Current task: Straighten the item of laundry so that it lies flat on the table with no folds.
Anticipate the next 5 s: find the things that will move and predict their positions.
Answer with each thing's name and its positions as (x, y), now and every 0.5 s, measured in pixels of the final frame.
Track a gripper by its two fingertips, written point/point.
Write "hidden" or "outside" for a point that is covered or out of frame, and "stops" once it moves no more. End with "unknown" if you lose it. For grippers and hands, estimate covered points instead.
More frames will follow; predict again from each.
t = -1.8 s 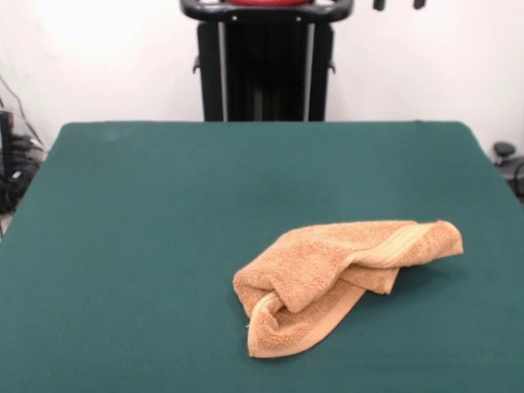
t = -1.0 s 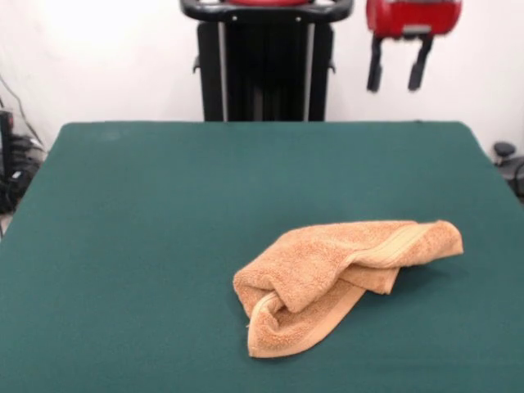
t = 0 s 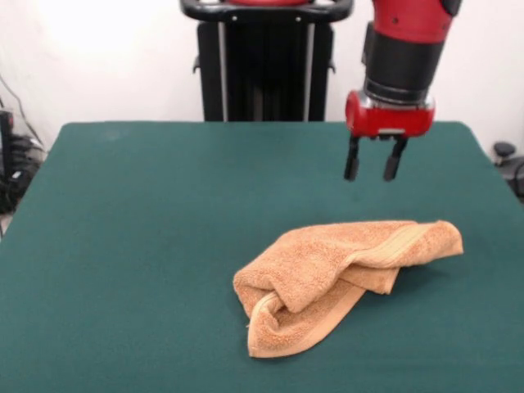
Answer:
gripper: (382, 180)/(354, 179) (393, 214)/(362, 213) (406, 241)/(372, 239) (420, 268)/(384, 266) (409, 284)/(376, 282) (405, 287)/(373, 285) (405, 307)/(373, 306) (409, 322)/(377, 321) (408, 320)/(376, 319) (407, 311)/(375, 310) (418, 283)/(385, 282)

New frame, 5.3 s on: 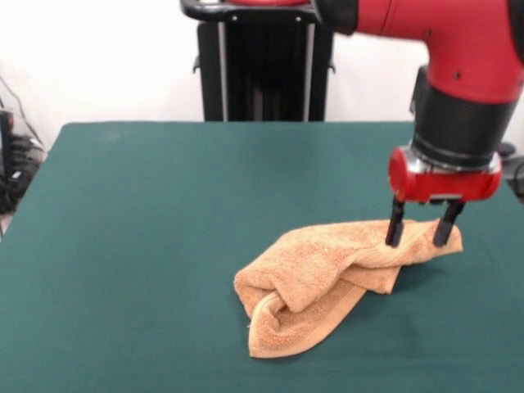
orange towel: (332, 275) (332, 275) (332, 275) (332, 275) (333, 278) (334, 283) (335, 283) (334, 282) (324, 277) (284, 259) (258, 243)
gripper: (432, 251)/(397, 250) (444, 238)/(407, 237) (410, 231)/(375, 229) (398, 219)/(365, 217) (394, 266)/(361, 263) (392, 299)/(361, 296) (396, 312)/(365, 309) (396, 310)/(365, 307) (392, 303)/(361, 301) (337, 283)/(306, 280) (309, 259)/(279, 257)

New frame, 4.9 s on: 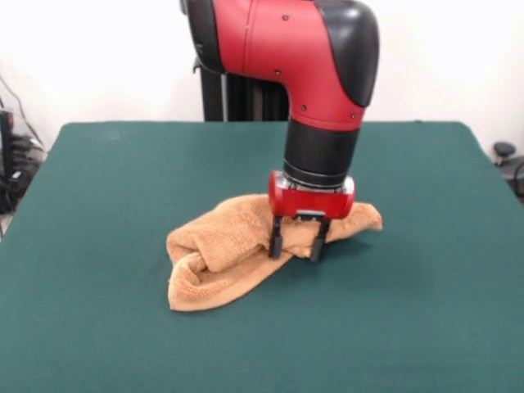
orange towel: (258, 244) (258, 238) (257, 233) (255, 228) stops
gripper: (308, 264)/(278, 261) (317, 250)/(287, 248) (320, 237)/(291, 235) (325, 225)/(296, 224) (326, 225)/(305, 224) (324, 225)/(324, 225) (335, 224)/(335, 224) (342, 226)/(334, 227) (358, 225)/(331, 226) (371, 221)/(344, 222) (391, 198)/(362, 199)

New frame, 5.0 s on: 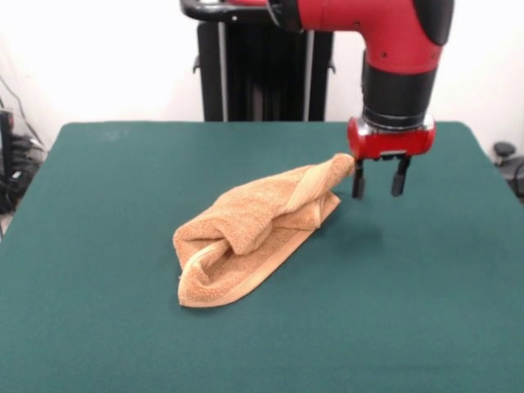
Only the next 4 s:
orange towel: (254, 228) (254, 228) (254, 229) (255, 230) (254, 232) (252, 232) (219, 234) (187, 237) (185, 237)
gripper: (391, 198)/(362, 199) (368, 199)/(339, 200) (341, 200)/(312, 200) (348, 218)/(321, 218) (351, 231)/(324, 230) (350, 231)/(323, 230) (312, 220)/(285, 219) (254, 203)/(226, 201) (258, 205)/(231, 204)

